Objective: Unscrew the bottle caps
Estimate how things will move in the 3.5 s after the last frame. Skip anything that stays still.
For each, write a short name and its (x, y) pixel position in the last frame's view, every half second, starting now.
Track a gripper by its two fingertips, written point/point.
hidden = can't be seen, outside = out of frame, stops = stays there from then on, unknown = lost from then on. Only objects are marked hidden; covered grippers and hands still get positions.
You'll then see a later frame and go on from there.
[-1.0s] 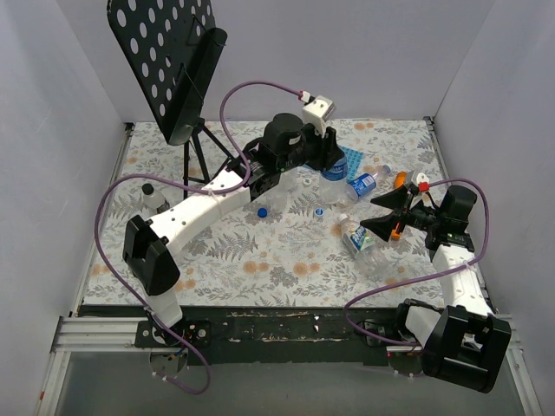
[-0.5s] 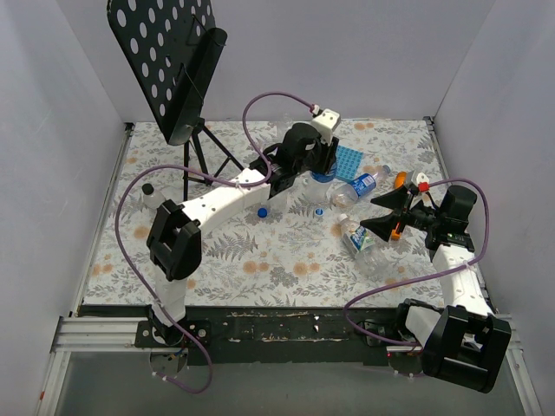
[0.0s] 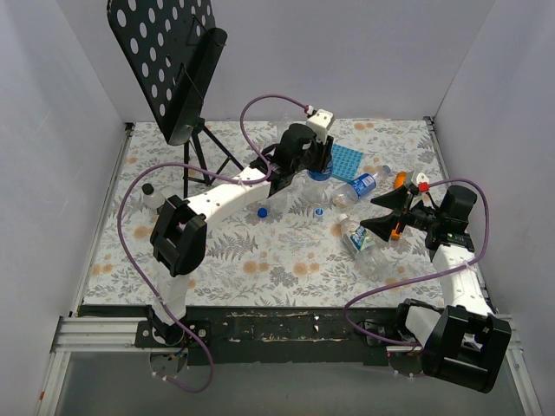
robot's left gripper: (321, 153)/(330, 157) (317, 157)/(332, 164) (314, 155)/(334, 164) (315, 143)/(341, 154) (312, 130)/(342, 142) (290, 156)/(316, 171) (264, 189)/(286, 209) (258, 200)/(280, 220)
robot's right gripper: (361, 220)/(371, 199) (361, 220)/(371, 199) (361, 220)/(371, 200) (360, 222)/(371, 201) (364, 222)/(375, 201) (379, 206)/(399, 185) (392, 200)/(423, 186) (404, 193)/(439, 186)

